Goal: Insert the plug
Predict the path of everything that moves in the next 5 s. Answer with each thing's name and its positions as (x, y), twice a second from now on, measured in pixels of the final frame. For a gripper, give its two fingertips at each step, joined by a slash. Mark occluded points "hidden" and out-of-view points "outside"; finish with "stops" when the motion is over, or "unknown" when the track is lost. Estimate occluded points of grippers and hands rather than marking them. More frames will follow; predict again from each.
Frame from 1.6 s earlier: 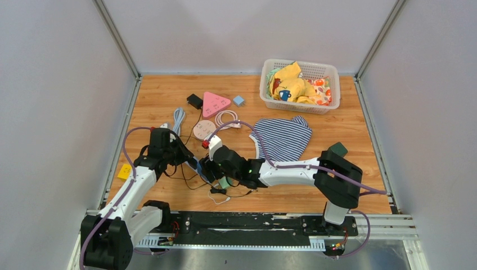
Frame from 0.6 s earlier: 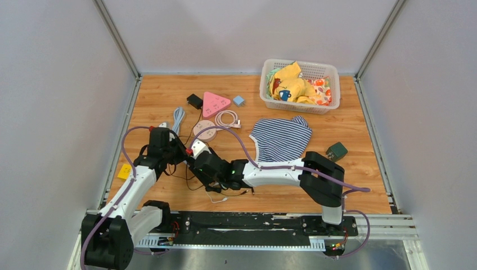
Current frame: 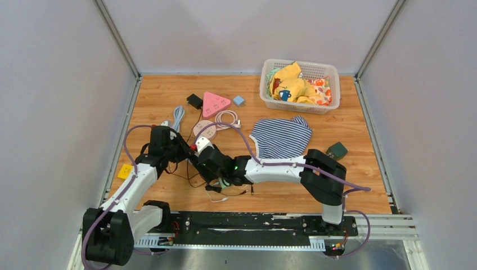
green plug adapter: (224, 182) (225, 181) (227, 181) (228, 180) hidden hidden hidden hidden (232, 148) (225, 144) (221, 142)
robot's left gripper: (191, 153)/(195, 151) (192, 139)/(200, 134) (182, 145)/(194, 139) (175, 151)/(192, 144) (176, 151)/(192, 146) (176, 152)/(191, 147) (185, 150)/(197, 147) (200, 148)/(208, 145) (204, 142)/(209, 140) (213, 146)/(218, 145) (218, 144)/(220, 143)
robot's right gripper: (205, 171)/(215, 161) (222, 155)/(232, 146) (228, 157)/(241, 143) (227, 164)/(238, 151) (224, 186)/(231, 172) (226, 188)/(231, 177) (231, 184)/(236, 176) (242, 172)/(249, 166) (234, 155)/(242, 150) (223, 150)/(231, 146) (218, 150)/(227, 146)

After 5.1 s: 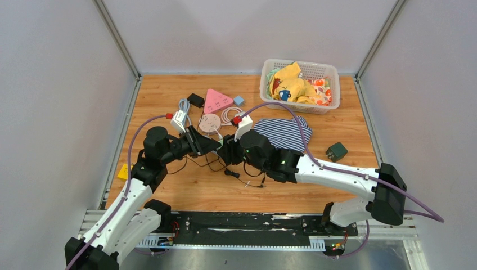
green plug adapter: (221, 142) (223, 150) (225, 158) (227, 161) (228, 164) (229, 163) (228, 145) (228, 141) stops
robot's left gripper: (218, 144)/(220, 143) (219, 145)/(220, 145) (222, 154)/(223, 156) (223, 162)/(224, 164) (224, 166)/(224, 168) (214, 147)/(224, 161) (189, 143)/(209, 146) (187, 150)/(205, 148) stops
robot's right gripper: (218, 150)/(227, 146) (214, 159)/(229, 146) (232, 157)/(237, 146) (228, 169)/(230, 155) (225, 170)/(225, 165) (230, 166)/(230, 162) (229, 149)/(231, 144) (226, 143)/(228, 139) stops

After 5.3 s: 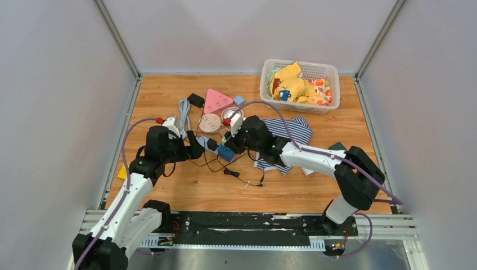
green plug adapter: (226, 141) (224, 146) (223, 151) (220, 163) (219, 172) stops
blue power strip: (216, 148) (215, 152) (214, 155) (211, 168) (208, 178) stops
yellow cube socket: (125, 172) (125, 172) (125, 172) (125, 172) hidden hidden hidden (134, 173) (135, 172) (158, 144) (195, 123)
bundled light blue cord: (184, 116) (183, 119) (182, 122) (179, 135) (177, 145) stops
robot's left gripper: (186, 151)/(204, 148) (186, 151)/(204, 148) (184, 151)/(202, 148) (174, 150)/(194, 146) (165, 153)/(185, 145) (137, 162)/(155, 146) (122, 178)/(132, 158) (124, 181)/(132, 164) (127, 177)/(132, 165) (143, 153)/(150, 142) (181, 127)/(187, 122)
robot's right gripper: (226, 144)/(229, 140) (225, 146)/(228, 142) (224, 147)/(227, 143) (223, 162)/(225, 157) (218, 176)/(220, 172) (224, 186)/(232, 170) (233, 184)/(244, 163) (238, 184)/(249, 163) (239, 182)/(251, 162) (243, 171)/(259, 153) (237, 161)/(254, 145)

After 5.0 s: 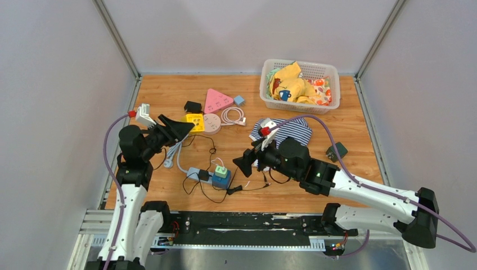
yellow cube socket: (195, 123) (210, 127) (214, 128) (217, 131) (219, 136) (226, 142) (230, 157) (230, 161) (230, 159) (229, 150) (221, 134)
robot's left gripper: (186, 127)/(193, 123) (203, 129)/(208, 128) (208, 130)/(211, 129) (212, 135)/(215, 131) (214, 140)/(217, 137) (210, 136)/(216, 141) (218, 146)/(222, 159) (223, 151)/(224, 163) (225, 156)/(226, 163) (223, 143)/(226, 146) (215, 131)/(216, 126)
robot's right gripper: (233, 159)/(250, 143) (217, 148)/(231, 135) (215, 145)/(229, 126) (218, 147)/(226, 120) (216, 146)/(220, 129) (227, 153)/(230, 138) (232, 167)/(232, 156) (232, 170)/(232, 161) (229, 168)/(229, 159) (232, 156)/(236, 142) (234, 140)/(246, 120)

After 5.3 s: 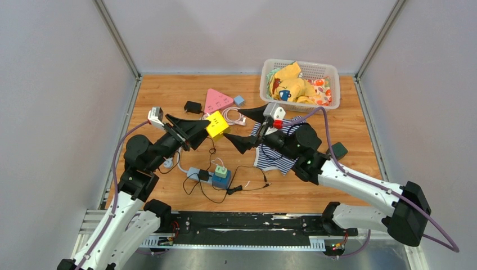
yellow cube socket: (216, 125) (216, 120) (223, 117) (230, 114) (238, 114) (245, 119) (248, 118) (251, 119) (254, 121) stops
pink triangular power strip: (217, 101) (217, 101) (217, 101) (217, 101) (217, 101) (221, 99) (233, 95) (240, 92) (240, 93) (241, 94) (239, 98)
robot's left gripper: (211, 128)/(209, 120) (211, 126)/(207, 116) (208, 129)/(204, 114) (193, 122)/(210, 115) (192, 106)/(209, 102) (207, 98)/(218, 96) (225, 102)/(233, 102) (223, 102)/(238, 105) (226, 73)/(241, 71) (227, 81)/(240, 79) (230, 83)/(241, 82)
robot's right gripper: (223, 133)/(237, 111) (210, 133)/(221, 114) (210, 116)/(222, 102) (226, 95)/(237, 86) (238, 115)/(249, 108) (243, 119)/(253, 111) (247, 117)/(257, 109) (249, 118)/(260, 111) (253, 119)/(264, 111) stops

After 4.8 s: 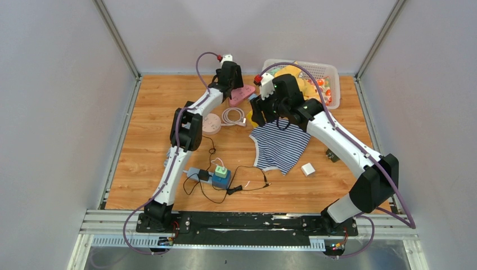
yellow cube socket: (255, 119) (257, 119) (258, 120) (253, 121) (251, 129) (249, 134) (254, 129) (253, 122) (252, 117) stops
pink triangular power strip: (241, 94) (236, 106) (232, 118) (233, 119) (232, 119) (231, 119) (235, 117) stops
coiled pale pink cable: (233, 116) (233, 127) (231, 139) stops
robot's left gripper: (228, 82)/(240, 80) (232, 87)/(242, 87) (232, 105)/(243, 107) (224, 99)/(233, 98) (224, 112)/(232, 112) stops
robot's right gripper: (253, 118)/(264, 110) (254, 117)/(265, 109) (257, 120)/(268, 113) (247, 117)/(259, 113) (244, 124)/(256, 122) (243, 130)/(256, 128) (247, 124)/(260, 122) (246, 118)/(258, 114) (246, 112)/(257, 108) stops

